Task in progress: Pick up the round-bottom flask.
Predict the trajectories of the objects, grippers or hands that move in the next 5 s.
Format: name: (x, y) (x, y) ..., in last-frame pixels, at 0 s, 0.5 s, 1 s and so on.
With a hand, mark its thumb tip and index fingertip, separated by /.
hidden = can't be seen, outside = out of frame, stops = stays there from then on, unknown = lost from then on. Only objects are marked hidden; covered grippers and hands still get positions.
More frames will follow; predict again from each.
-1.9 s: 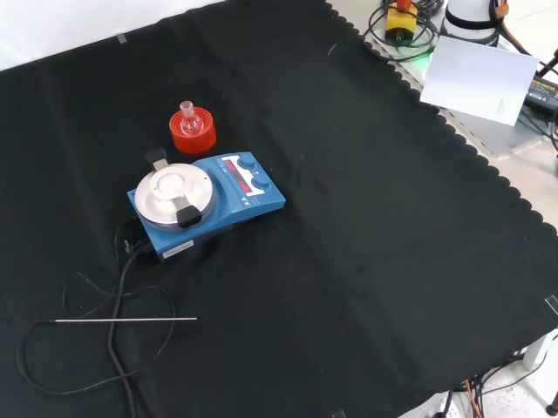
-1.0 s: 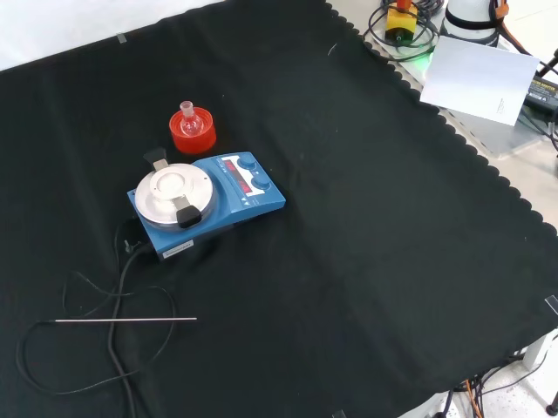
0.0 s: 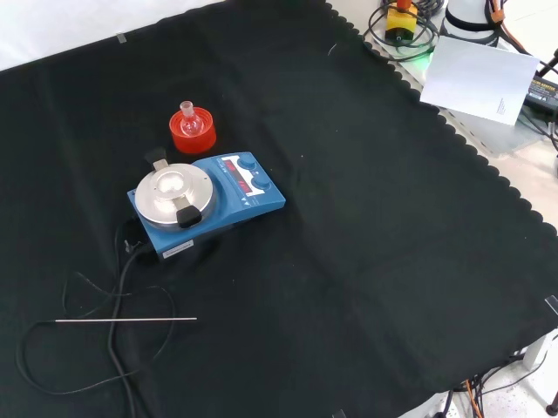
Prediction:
white robot hand: outside outside (194, 17)/(142, 1) (192, 23)/(143, 3) (191, 32)/(145, 11) (196, 61)/(152, 43) (206, 103)/(162, 89) (203, 102)/(162, 87) (204, 104)/(165, 91) (205, 104)/(168, 93) (205, 106)/(171, 96)

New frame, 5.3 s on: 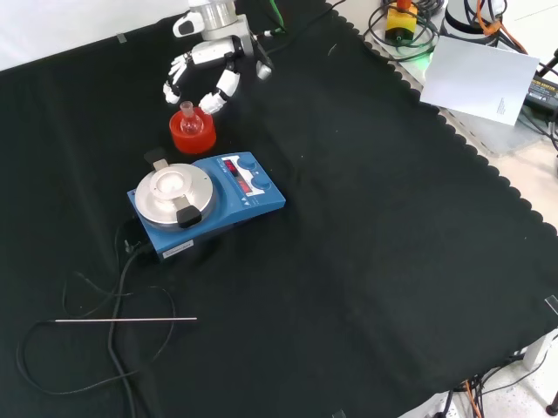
white robot hand: (205, 109)/(172, 99) (204, 112)/(172, 103) (202, 116)/(172, 107) (200, 113)/(170, 104) (198, 114)/(173, 108) (198, 114)/(178, 110) (197, 115)/(177, 110) (196, 114)/(175, 108) (195, 114)/(173, 107) (194, 115)/(170, 107) (193, 116)/(168, 108)

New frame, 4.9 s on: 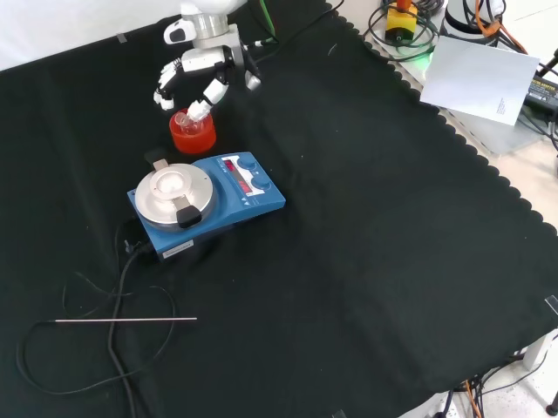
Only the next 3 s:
round-bottom glass flask: (189, 125) (189, 125) (189, 123) (188, 121) (188, 118) (187, 107) (186, 91)
white robot hand: (193, 115)/(168, 106) (193, 122)/(167, 113) (193, 123)/(168, 115) (191, 121)/(169, 113) (190, 118)/(171, 111) (189, 107)/(171, 100) (189, 91)/(171, 83)

